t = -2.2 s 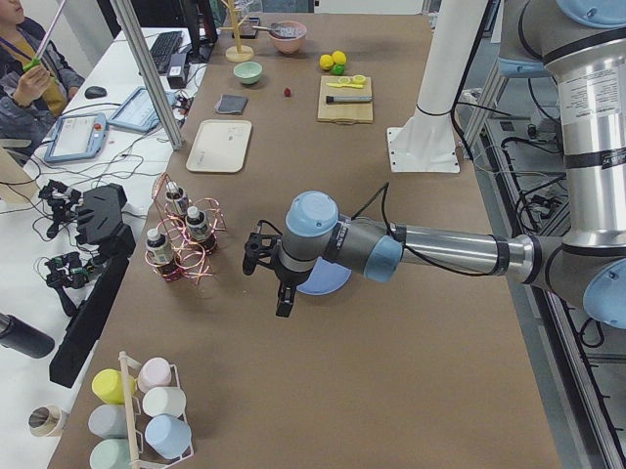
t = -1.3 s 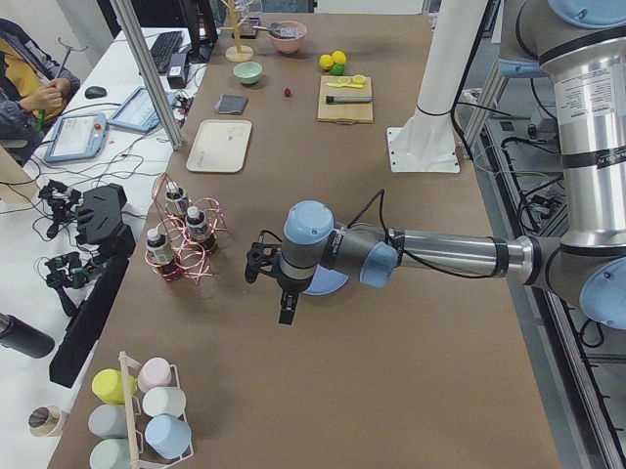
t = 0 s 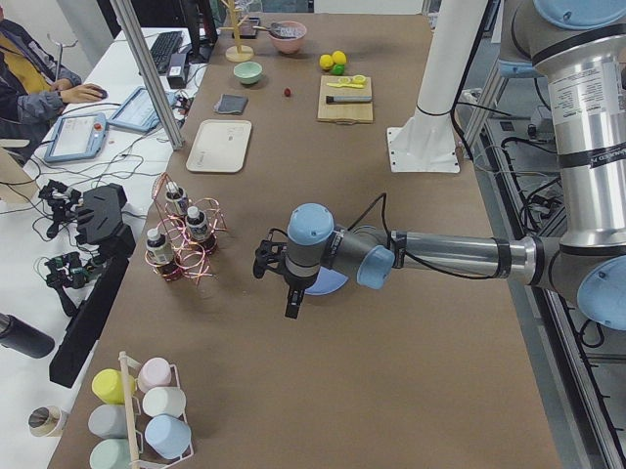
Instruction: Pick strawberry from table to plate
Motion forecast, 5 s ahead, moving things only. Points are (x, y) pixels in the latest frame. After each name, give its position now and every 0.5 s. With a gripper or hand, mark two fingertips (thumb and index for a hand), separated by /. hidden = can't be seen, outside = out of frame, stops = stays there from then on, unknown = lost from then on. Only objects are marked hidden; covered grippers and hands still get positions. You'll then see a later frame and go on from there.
blue plate: (318, 264) (318, 264) (318, 264) (318, 264) (313, 256) (309, 228) (306, 185) (304, 143) (313, 140) (321, 138) (321, 141)
left gripper: (291, 318)/(292, 315) (296, 314)/(297, 311) (299, 312)/(300, 308) (302, 307)/(303, 303) (303, 297)/(304, 294) (305, 265)/(306, 262) (309, 215)/(310, 212) (314, 166)/(314, 163) (322, 160)/(322, 158) (329, 156)/(328, 154) (316, 161)/(315, 159)
right gripper: outside outside outside outside outside outside outside (287, 79)/(287, 76) (288, 87)/(288, 84) (289, 95)/(289, 91) (291, 102)/(291, 98)
hand on the left: (96, 97)/(106, 95) (85, 91)/(94, 88) (60, 109)/(67, 110) (50, 120)/(56, 122) stops

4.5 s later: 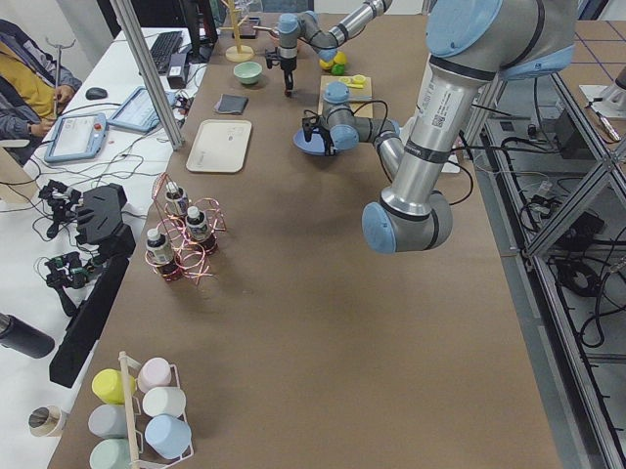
red strawberry: (288, 93) (290, 100) (292, 108) (301, 115) (312, 122) (324, 130) (325, 136) (327, 141) stops
left gripper: (330, 155)/(329, 153) (316, 161)/(316, 159) (303, 167)/(303, 164) (296, 175)/(296, 172) (290, 184)/(290, 181) (284, 193)/(284, 190) (280, 227)/(280, 224) (276, 261)/(277, 258) (276, 299)/(276, 296) (275, 316)/(276, 313) (276, 319)/(277, 316)
right gripper: (289, 95)/(289, 91) (291, 101)/(291, 98) (293, 108)/(293, 105) (302, 115)/(302, 112) (313, 122)/(313, 119) (325, 129)/(325, 126) (313, 83)/(313, 80) (300, 36)/(300, 33) outside outside outside

